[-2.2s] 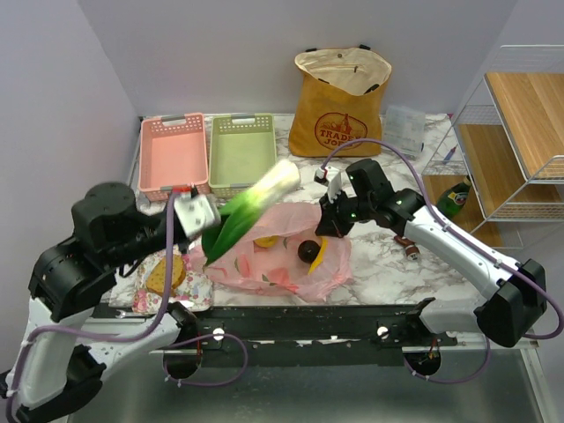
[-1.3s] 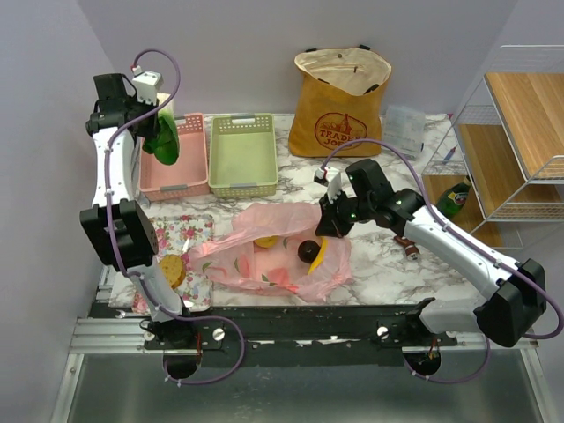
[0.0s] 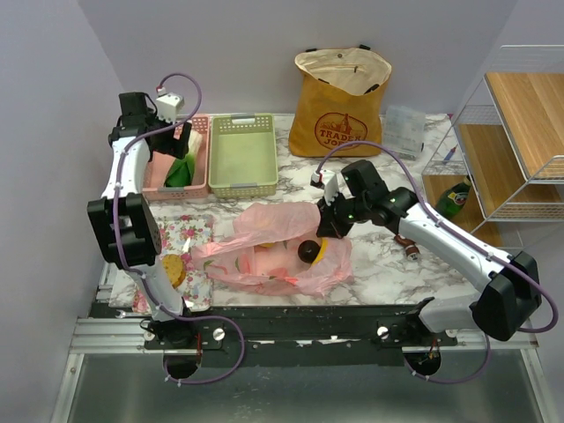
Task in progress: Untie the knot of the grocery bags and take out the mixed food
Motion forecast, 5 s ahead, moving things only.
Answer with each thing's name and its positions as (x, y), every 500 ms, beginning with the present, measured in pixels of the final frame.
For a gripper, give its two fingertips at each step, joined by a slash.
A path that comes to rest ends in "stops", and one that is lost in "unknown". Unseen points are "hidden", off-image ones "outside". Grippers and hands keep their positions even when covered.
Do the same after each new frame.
yellow lemon: (266, 238) (265, 236) (265, 233) (265, 233) hidden hidden hidden (259, 149) (248, 129) hidden (257, 158)
robot's left gripper: (159, 140)/(186, 150) (210, 155)/(230, 189) (259, 238)/(253, 269) (266, 238)/(256, 265) (269, 216)/(262, 245) (265, 226)/(261, 246) (279, 226)/(275, 252) (243, 129)/(258, 150) (234, 134)/(250, 146) (236, 141)/(251, 152) (234, 125)/(256, 143)
robot's right gripper: (318, 233)/(318, 233) (315, 230)/(316, 230) (308, 223)/(309, 223) (307, 222)/(307, 222) (308, 220)/(309, 219) (309, 217)/(309, 217) (309, 216)/(309, 216) (311, 213)/(312, 212) stops

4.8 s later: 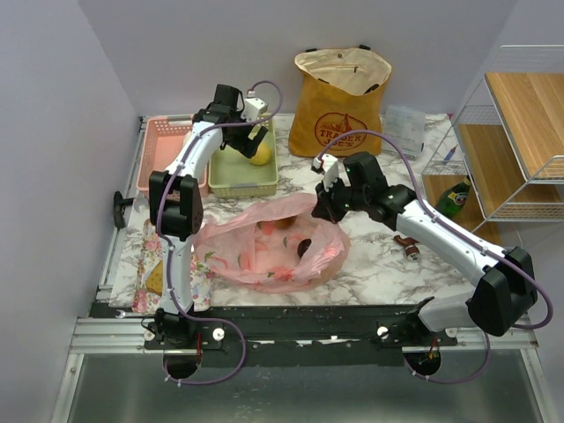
pink plastic bag: (274, 245) (274, 244) (277, 243) (281, 240) (282, 237) (282, 236) (279, 238) (275, 234) (277, 230) (280, 234) (280, 238)
yellow lemon: (260, 154) (252, 164) (252, 164) (249, 163) (254, 158) (260, 158) stops
brown-capped mushroom: (285, 219) (285, 219) hidden hidden hidden hidden (303, 225) (229, 149) hidden (164, 154) (167, 153)
dark purple mangosteen: (307, 249) (307, 249) (307, 249) (307, 249) (307, 248) (307, 247) (307, 247) (306, 246) (303, 233) stops
robot's left gripper: (232, 138)/(254, 153) (264, 156)/(274, 189) (285, 232)/(283, 251) (291, 207)/(291, 236) (289, 200)/(290, 225) (288, 203)/(289, 222) (296, 214)/(294, 237) (215, 142)/(231, 157) (154, 138)/(172, 143) (147, 135)/(175, 144) (212, 153)/(232, 185)
robot's right gripper: (313, 212)/(314, 212) (313, 213)/(314, 213) (313, 214)/(314, 213) (313, 213)/(314, 213) (318, 209)/(319, 208) (318, 209)/(319, 208) (318, 208)/(318, 208) (314, 202)/(314, 202) (305, 178)/(305, 177) (312, 196)/(312, 195) (310, 222)/(310, 221)

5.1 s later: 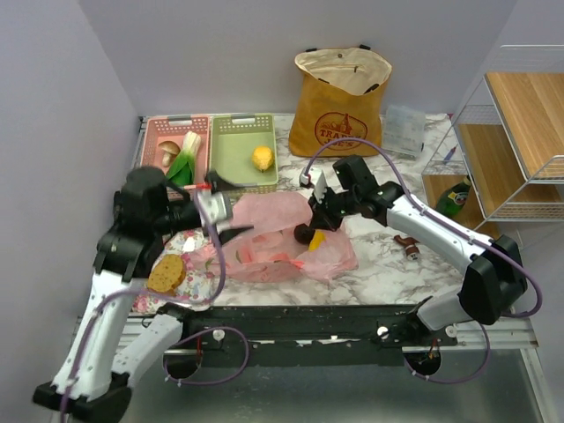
pink plastic bag: (280, 239) (301, 234) (311, 242) (309, 241) (309, 238) (315, 237) (319, 235) (318, 235) (311, 235) stops
dark purple mangosteen: (304, 234) (306, 234) (309, 235) hidden hidden hidden hidden hidden (305, 227) (290, 168) hidden
yellow banana bunch: (317, 235) (317, 238) (321, 241) (321, 241) (323, 238) (329, 234) (334, 232) (332, 234) (327, 235) stops
robot's left gripper: (244, 188)/(253, 222) (283, 273)/(279, 288) (294, 289)/(285, 312) (308, 260)/(304, 275) (307, 236)/(302, 253) (317, 222)/(308, 245) (323, 218)/(312, 241) (310, 230)/(301, 249) (310, 232)/(302, 256) (261, 114)/(274, 132) (231, 143)/(243, 155)
robot's right gripper: (311, 225)/(311, 225) (321, 242)/(334, 217) (330, 247)/(343, 223) (328, 248)/(343, 224) (337, 239)/(355, 216) (354, 240)/(355, 238) (351, 239)/(352, 239) (351, 238)/(351, 238) (349, 236)/(349, 235) stops

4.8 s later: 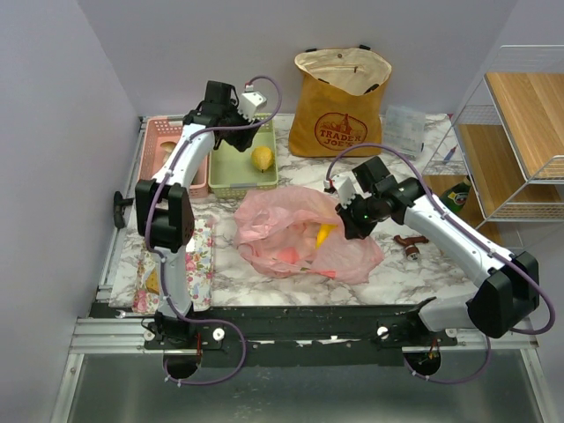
robot's left gripper: (236, 132)/(250, 143) (230, 149)/(243, 161) (227, 135)/(246, 155) (300, 192)/(296, 223) (314, 233)/(310, 243) (334, 212)/(318, 230) (334, 225)/(313, 235) (299, 234)/(290, 238) (324, 231)/(300, 242) (344, 224)/(321, 232) (316, 235)/(308, 238)

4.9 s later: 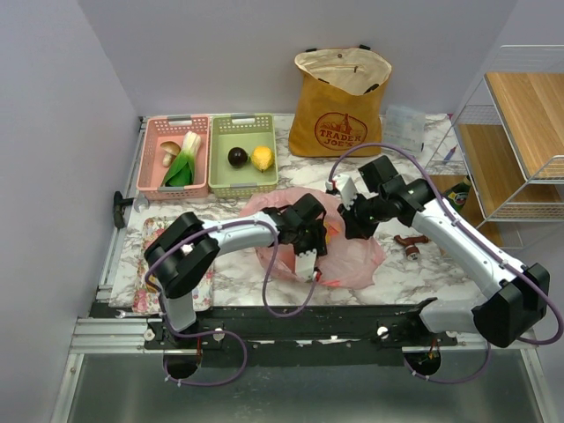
pink plastic bag: (314, 238) (310, 243) (304, 242) (305, 239) (312, 232) (326, 220) (353, 193) (361, 199) (362, 203) (365, 213) (370, 219)
yellow banana bunch: (323, 236) (323, 242) (320, 198) (267, 165) (226, 152) stops
robot's left gripper: (324, 232)/(314, 236) (322, 230)/(314, 238) (329, 201)/(326, 216) (246, 110)/(254, 116) (219, 134)/(226, 140) (207, 141)/(229, 154) (206, 126)/(235, 140) (236, 141)/(259, 161) (287, 151)/(302, 177) (287, 235)/(287, 235) (286, 222)/(290, 229)
robot's right gripper: (347, 235)/(347, 234) (347, 235)/(347, 234) (346, 234)/(346, 234) (349, 234)/(350, 233) (363, 221)/(363, 220) (370, 207)/(370, 207) (399, 161)/(400, 160) (394, 208)/(413, 189) (364, 181)/(381, 166) (377, 244)/(383, 238) (380, 233)/(390, 224)

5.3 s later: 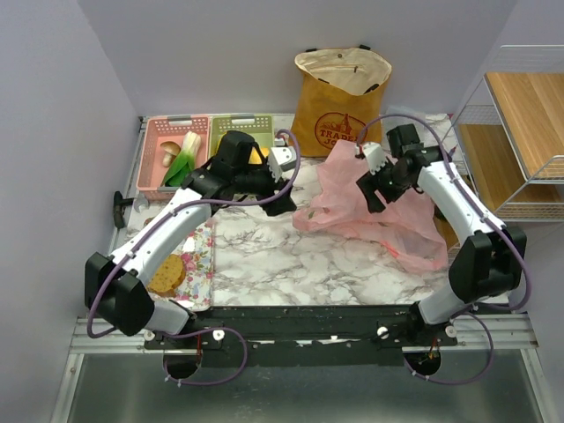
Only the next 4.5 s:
pink plastic bag: (375, 209) (375, 207) (375, 205) (375, 206) (375, 206) (375, 206) (375, 206) (376, 210) (383, 213) (388, 211)
mustard Trader Joe's tote bag: (339, 104) (339, 104) (339, 103) (338, 101) (338, 98) (309, 112) (272, 129) (254, 191) (271, 250) (280, 250)
robot's left gripper: (288, 189)/(296, 207) (274, 189)/(284, 208) (265, 192)/(276, 211) (262, 194)/(273, 213) (257, 197)/(268, 215) (240, 188)/(257, 207) (181, 142)/(212, 153) (152, 133)/(187, 139) (207, 175)/(229, 201) (235, 208)/(243, 215)
robot's right gripper: (370, 210)/(386, 195) (355, 103)/(382, 84) (338, 107)/(358, 92) (335, 125)/(341, 118) (348, 82)/(349, 81) (347, 49)/(348, 48) (317, 30)/(318, 30) (268, 151)/(268, 150) (306, 231)/(305, 229) (329, 255)/(328, 253)

